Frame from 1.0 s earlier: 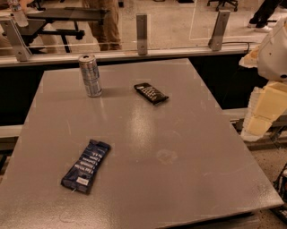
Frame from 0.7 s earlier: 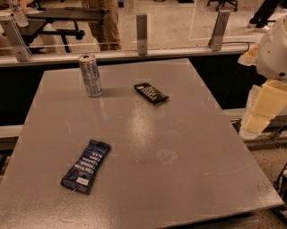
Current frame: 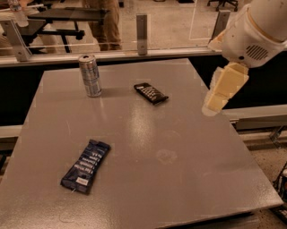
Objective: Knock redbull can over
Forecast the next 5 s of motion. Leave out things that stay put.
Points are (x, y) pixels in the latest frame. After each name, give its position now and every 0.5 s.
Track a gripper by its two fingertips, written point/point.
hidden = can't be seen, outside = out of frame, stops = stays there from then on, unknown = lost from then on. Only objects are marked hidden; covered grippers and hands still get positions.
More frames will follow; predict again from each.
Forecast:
silver Red Bull can: (91, 76) (91, 76) (91, 76) (91, 76) (91, 76) (91, 76) (92, 73) (94, 69) (103, 70) (109, 81) (111, 89)
robot gripper: (209, 114)/(207, 106) (160, 97)/(161, 89) (126, 86)/(128, 78) (105, 84)/(109, 75) (84, 82)/(88, 73) (77, 81)/(81, 72) (77, 76)/(82, 68) (82, 69)/(86, 63) (92, 72)/(95, 66) (99, 84)/(101, 77) (102, 94)/(103, 86)

